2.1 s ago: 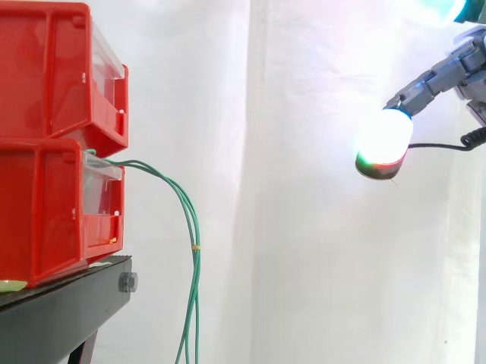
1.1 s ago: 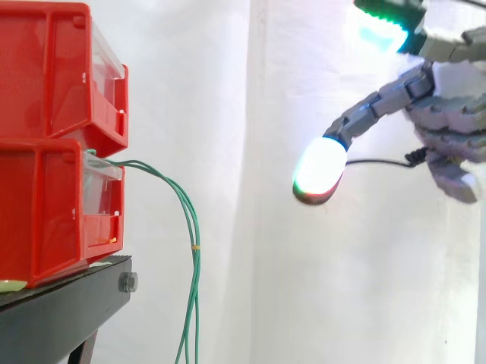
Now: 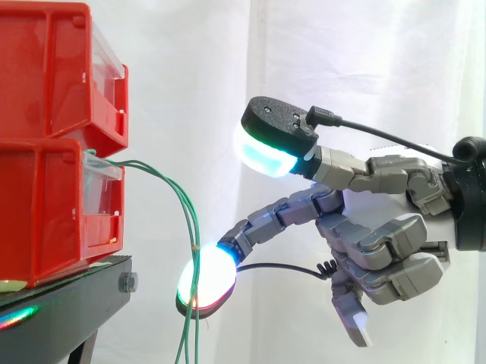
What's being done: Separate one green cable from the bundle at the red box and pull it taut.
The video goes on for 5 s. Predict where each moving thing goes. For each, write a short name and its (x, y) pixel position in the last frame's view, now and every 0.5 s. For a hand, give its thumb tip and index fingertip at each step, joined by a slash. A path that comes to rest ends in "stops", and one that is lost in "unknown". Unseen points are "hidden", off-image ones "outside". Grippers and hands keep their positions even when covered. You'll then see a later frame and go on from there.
green cable with yellow tape: (195, 235) (195, 235) (195, 233) (194, 233) (194, 233) (196, 228) (202, 225) (210, 222) (222, 215) (233, 204) (260, 198)
plain green cable: (197, 234) (197, 234) (197, 232) (196, 232) (196, 232) (198, 229) (204, 226) (212, 223) (225, 216) (239, 205) (264, 200)
plain green cable: (191, 235) (191, 235) (191, 233) (190, 233) (190, 233) (194, 229) (200, 226) (209, 223) (220, 216) (233, 207) (257, 198)
five-fingered robot hand: (241, 149)/(195, 297) (236, 118)/(185, 281) (234, 92)/(177, 268) (228, 82)/(168, 262) (220, 82)/(158, 261) (222, 66)/(150, 249) (231, 54)/(151, 240) (240, 57)/(157, 237) (245, 65)/(170, 232) (254, 73)/(190, 227) (259, 72)/(218, 217)

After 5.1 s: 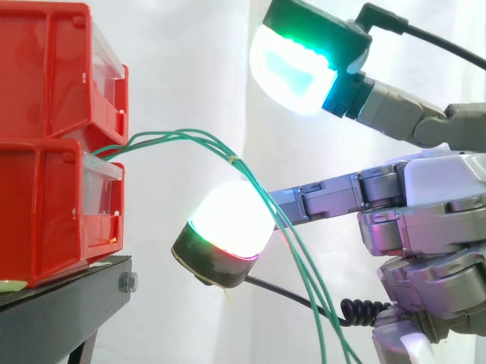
green cable with yellow tape: (266, 197) (268, 196) (269, 197) (269, 199) (270, 201) (272, 204) (273, 206) (283, 208) (297, 190) (311, 173) (326, 147)
plain green cable: (270, 199) (271, 198) (272, 197) (271, 199) (271, 201) (274, 204) (274, 207) (283, 208) (293, 188) (304, 168) (316, 142)
plain green cable: (263, 196) (264, 195) (266, 196) (265, 198) (266, 200) (269, 203) (270, 205) (280, 209) (295, 191) (310, 174) (325, 148)
five-fingered robot hand: (260, 71)/(224, 215) (251, 108)/(228, 214) (238, 157)/(230, 213) (240, 165)/(233, 218) (243, 162)/(238, 224) (245, 180)/(239, 224) (249, 188)/(244, 229) (266, 200)/(263, 241) (276, 180)/(275, 220) (286, 161)/(287, 199) (301, 134)/(301, 171)

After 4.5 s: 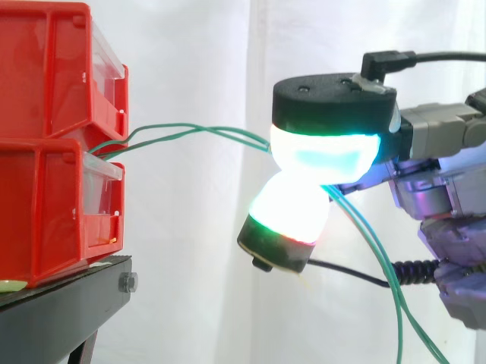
green cable with yellow tape: (311, 173) (326, 147) (334, 130) stops
plain green cable: (304, 168) (316, 142) (322, 124) stops
plain green cable: (310, 174) (325, 148) (333, 131) stops
five-fingered robot hand: (286, 161)/(287, 199) (301, 134)/(301, 171) (308, 107)/(310, 152) (304, 86)/(310, 149) (304, 92)/(309, 148) (311, 118)/(309, 151) (308, 82)/(310, 148) (304, 88)/(310, 148) (308, 113)/(310, 148) (313, 118)/(310, 148) (310, 105)/(311, 147)

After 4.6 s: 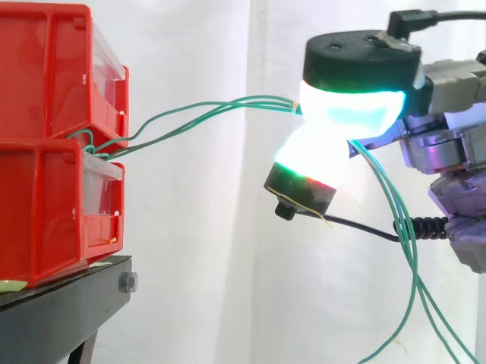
five-fingered robot hand: (314, 119)/(310, 148) (310, 101)/(311, 147) (305, 83)/(312, 147) (301, 73)/(313, 146) (303, 96)/(313, 147) (306, 111)/(313, 149) (309, 89)/(313, 148) (305, 96)/(313, 148) (303, 109)/(313, 149) (313, 117)/(312, 149) (315, 99)/(311, 147)

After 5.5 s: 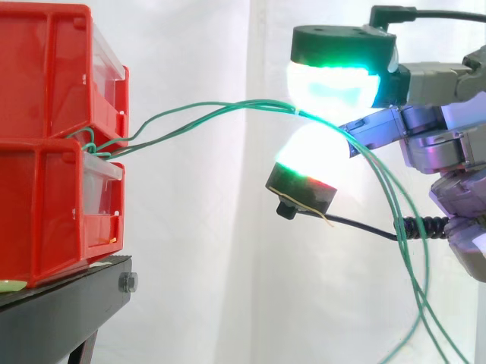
plain green cable: (323, 121) (327, 128) (322, 121) (322, 121) (326, 125) (331, 131) (333, 134) (331, 135) (316, 136) (255, 154) (125, 221)
plain green cable: (330, 127) (333, 133) (329, 129) (329, 128) (329, 129) (328, 132) (328, 133) (330, 136) (319, 141) (266, 155) (156, 196)
five-fingered robot hand: (301, 98)/(311, 147) (307, 117)/(311, 152) (331, 135)/(311, 149) (305, 82)/(311, 148) (302, 87)/(311, 149) (304, 107)/(312, 151) (306, 117)/(313, 152) (309, 120)/(313, 152) (314, 124)/(314, 150) (320, 131)/(318, 148) (322, 120)/(323, 144)

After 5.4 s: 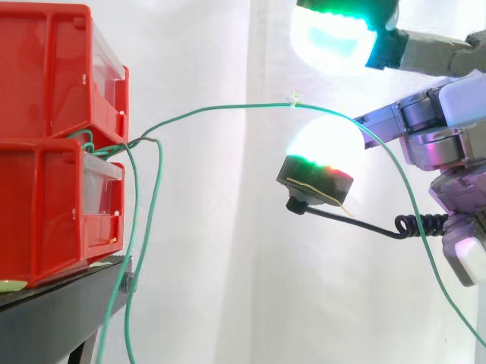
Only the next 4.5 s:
green cable with yellow tape: (330, 112) (330, 113) (331, 113) (330, 113) (328, 114) (326, 116) (313, 135) (291, 161) (284, 133) (283, 174)
plain green cable: (135, 224) (139, 225) (143, 225) (143, 226) (139, 226) (137, 225) (139, 223) (129, 217) (123, 222) (107, 235)
plain green cable: (153, 206) (154, 208) (156, 209) (157, 210) (156, 209) (155, 208) (170, 207) (198, 198) (201, 196) (168, 211)
five-fingered robot hand: (303, 49)/(326, 138) (304, 59)/(326, 138) (305, 70)/(326, 138) (305, 81)/(326, 138) (304, 91)/(326, 138) (304, 99)/(326, 139) (328, 124)/(349, 163) (377, 161)/(397, 198) (404, 144)/(425, 179) (454, 140)/(462, 177)

